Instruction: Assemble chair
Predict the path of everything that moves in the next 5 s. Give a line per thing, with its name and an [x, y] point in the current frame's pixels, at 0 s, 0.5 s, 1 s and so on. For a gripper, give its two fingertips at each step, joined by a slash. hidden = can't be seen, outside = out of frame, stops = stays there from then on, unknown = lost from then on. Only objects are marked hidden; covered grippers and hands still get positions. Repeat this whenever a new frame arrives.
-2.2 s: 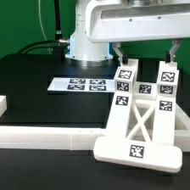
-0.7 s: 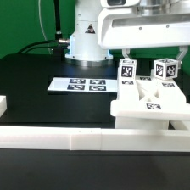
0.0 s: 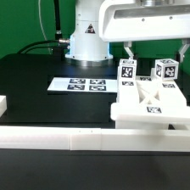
white chair assembly: [149, 101] [150, 119] [142, 124] [140, 125] [141, 122] [142, 119] [141, 116] [136, 109] [130, 101] stops
white cube nut with tags: [167, 70] [171, 84] [162, 87] [160, 87] [163, 85] [166, 82] [164, 79] [154, 73] [142, 69] [139, 69] [139, 69]
gripper: [138, 63]/[174, 61] [145, 64]/[181, 63] [119, 64]/[154, 63] [116, 50]/[152, 48] [110, 64]/[146, 63] [108, 72]/[144, 71] [107, 64]/[143, 62] [95, 69]/[130, 68] [81, 73]/[113, 72] [82, 56]/[116, 54] [88, 48]/[123, 46]

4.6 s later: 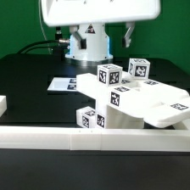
white chair assembly: [129, 100] [129, 100] [129, 100] [129, 100] [129, 100] [129, 100] [131, 99] [132, 100] stops
white cube nut with tags: [139, 69] [139, 69] [139, 69] [139, 69] [139, 69] [138, 69] [141, 69] [145, 69] [148, 69] stops
gripper: [87, 48]/[122, 46] [88, 49]/[123, 46] [125, 58]/[161, 57] [124, 63]/[160, 62] [119, 67]/[155, 66] [130, 67]/[145, 67] [134, 66]/[149, 67] [139, 66]/[152, 68] [138, 65]/[172, 67] [135, 67]/[172, 66] [133, 70]/[165, 66]

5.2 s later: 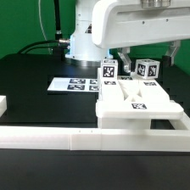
white chair assembly: [133, 100] [134, 99] [135, 99] [130, 98] [128, 98] [128, 98] [128, 98] [127, 99] [130, 99] [132, 99] [132, 99]
white cube nut with tags: [148, 69] [149, 69] [150, 69] [151, 70] [152, 70] [152, 70] [152, 70] [153, 70] [156, 70] [159, 71] [159, 71]
gripper: [133, 71]/[163, 66] [142, 69]/[155, 67] [142, 69]/[158, 68] [144, 69]/[160, 69] [138, 67]/[174, 67] [140, 69]/[175, 65] [139, 71]/[167, 65] [145, 70]/[160, 66] [147, 69]/[161, 67] [151, 69]/[167, 68] [151, 69]/[166, 69]

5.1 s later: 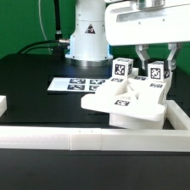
white chair assembly: [132, 98] [135, 99] [136, 99] [137, 99] [136, 103] [134, 124] [128, 122] [122, 120] [118, 109] [122, 115] [125, 121]
white cube nut with tags: [159, 71] [161, 71] [162, 71] [163, 72] [163, 73] [161, 89] [156, 88] [151, 86] [151, 78] [153, 83] [155, 88]
gripper: [152, 69]/[166, 69] [155, 68]/[166, 69] [158, 68]/[164, 69] [148, 68]/[170, 70] [142, 68]/[177, 67] [136, 68]/[173, 64] [122, 61]/[160, 55] [113, 64]/[150, 59] [116, 71]/[151, 67] [121, 75]/[157, 71] [126, 72]/[162, 68]

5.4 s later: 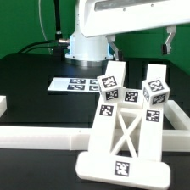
white chair assembly: [128, 126] [130, 127] [130, 128] [134, 129] [137, 130] [140, 131] [140, 131] [137, 127] [137, 109] [140, 105] [140, 105]
white cube nut with tags: [156, 92] [157, 93] [157, 93] [159, 93] [161, 93] [162, 93] [162, 93] [160, 89] [153, 77] [152, 74] [152, 75]
gripper: [124, 59]/[161, 54] [119, 68]/[155, 64] [116, 64]/[153, 59] [116, 63]/[155, 58] [116, 63]/[155, 58] [116, 49]/[155, 44] [113, 60]/[152, 55] [111, 67]/[150, 63] [104, 73]/[140, 70] [104, 76]/[139, 73] [102, 58]/[139, 55]

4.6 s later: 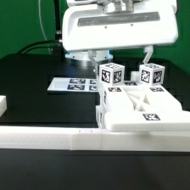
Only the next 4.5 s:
white chair assembly: [140, 105] [140, 105] [140, 105] [140, 105] [140, 105] [140, 105] [140, 105] [141, 105] [141, 105] [134, 103]
white cube nut with tags: [152, 75] [152, 75] [152, 75] [152, 75] [152, 75] [152, 75] [152, 75] [152, 74] [152, 74] [156, 75]
gripper: [103, 75]/[139, 72] [102, 56]/[139, 52] [110, 60]/[146, 55] [118, 58]/[155, 52] [131, 54]/[162, 47] [132, 65]/[162, 57] [135, 73]/[165, 65] [138, 80]/[162, 73] [143, 78]/[156, 75] [146, 78]/[162, 77]

